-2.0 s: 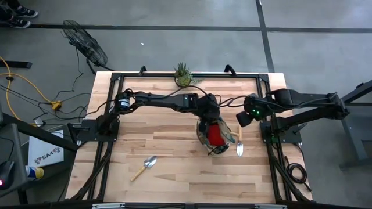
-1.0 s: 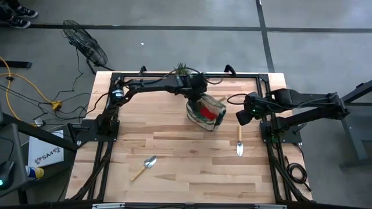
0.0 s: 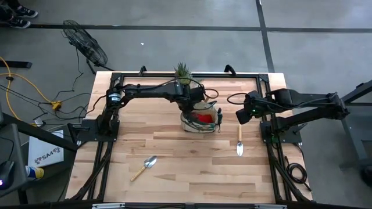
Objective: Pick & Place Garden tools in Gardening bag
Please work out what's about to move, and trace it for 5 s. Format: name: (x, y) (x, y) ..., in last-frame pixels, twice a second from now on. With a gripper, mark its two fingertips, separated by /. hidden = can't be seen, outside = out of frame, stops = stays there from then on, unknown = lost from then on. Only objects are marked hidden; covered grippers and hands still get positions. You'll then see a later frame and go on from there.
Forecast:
robot's left gripper: (189, 110)/(189, 110) (189, 109)/(189, 109) (189, 112)/(189, 112) (187, 109)/(191, 115) (186, 106)/(190, 112) (189, 100)/(192, 107) (181, 107)/(183, 114) (168, 107)/(169, 114) (166, 110)/(167, 117) stops
robot's right gripper: (241, 115)/(248, 112) (241, 114)/(248, 111) (241, 114)/(248, 111) (241, 114)/(248, 111) (241, 117)/(248, 114) (243, 127)/(251, 124) (243, 131)/(251, 131) (240, 131)/(248, 132) (238, 130)/(246, 130) (238, 132)/(243, 132) (239, 135)/(243, 135)

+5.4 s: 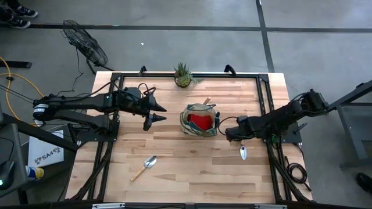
narrow trowel with wooden handle: (242, 145) (237, 154) (228, 150) (218, 143) (208, 135) (207, 133) (207, 132) (208, 134) (209, 138) (209, 140) hidden
robot's right gripper: (240, 138)/(242, 138) (233, 144)/(235, 143) (221, 139)/(222, 138) (204, 123)/(205, 121) (200, 128)/(202, 127) (201, 135)/(202, 133) (202, 126)/(203, 124) (202, 128)/(204, 127) (205, 132)/(206, 130) (211, 142)/(212, 141) (234, 146)/(236, 145)

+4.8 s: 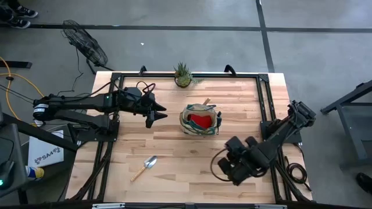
narrow trowel with wooden handle: hidden (226, 143) (217, 134) (208, 124) (204, 121) (204, 122) (204, 123) (203, 120) (203, 118) stops
robot's right gripper: (229, 151)/(231, 150) (224, 137)/(226, 136) (209, 127)/(211, 126) (201, 117)/(203, 116) (201, 115)/(203, 114) (201, 118)/(203, 116) (201, 119)/(202, 118) (201, 114)/(202, 113) (201, 111)/(203, 110) stops

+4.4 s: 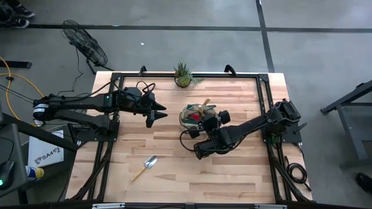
narrow trowel with wooden handle: (203, 117) (203, 117) (203, 117) (204, 120) (204, 121) (206, 122) hidden hidden hidden hidden (208, 129)
robot's left gripper: (166, 109)/(167, 115) (166, 109)/(167, 115) (166, 109)/(167, 115) (166, 109)/(167, 115) (166, 109)/(167, 115) (166, 109)/(167, 115) (166, 109)/(167, 115) (166, 109)/(167, 115) (166, 109)/(167, 115) (166, 109)/(167, 115) (161, 117)/(162, 123)
robot's right gripper: (201, 110)/(203, 109) (201, 110)/(203, 109) (200, 110)/(202, 109) (202, 113)/(204, 112) (201, 114)/(205, 112) (203, 116)/(206, 114) (206, 116)/(209, 114) (208, 116)/(211, 115) (206, 118)/(213, 114) (208, 115)/(216, 111) (218, 112)/(226, 109)

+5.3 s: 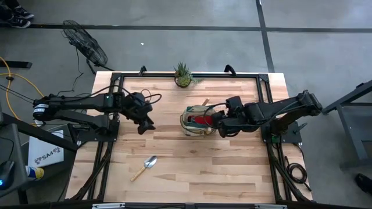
robot's left gripper: (154, 123)/(156, 128) (138, 135)/(141, 140) (131, 150)/(136, 154) (129, 166)/(133, 170) (130, 166)/(135, 171) stops
robot's right gripper: (221, 111)/(230, 108) (227, 110)/(236, 105) (229, 111)/(236, 104) (230, 118)/(236, 109) (232, 129)/(235, 122) (234, 129)/(233, 124) (238, 124)/(236, 119) (237, 126)/(235, 121) (237, 127)/(235, 121) (233, 123)/(233, 118) (234, 130)/(233, 125)

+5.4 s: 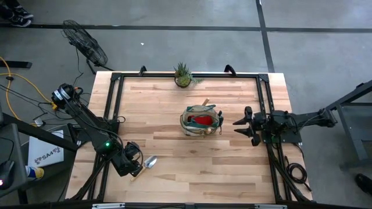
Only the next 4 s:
wide trowel with wooden handle: (144, 168) (144, 168) (144, 168) (144, 168) (144, 168) (146, 170) (160, 175) (191, 157) (201, 138)
robot's left gripper: (133, 164)/(138, 169) (131, 167)/(135, 172) (131, 172)/(136, 176) (132, 171)/(137, 176) (132, 170)/(136, 175) (134, 171)/(135, 173) (146, 181)/(147, 183) (182, 170)/(183, 171) (196, 152)/(197, 152)

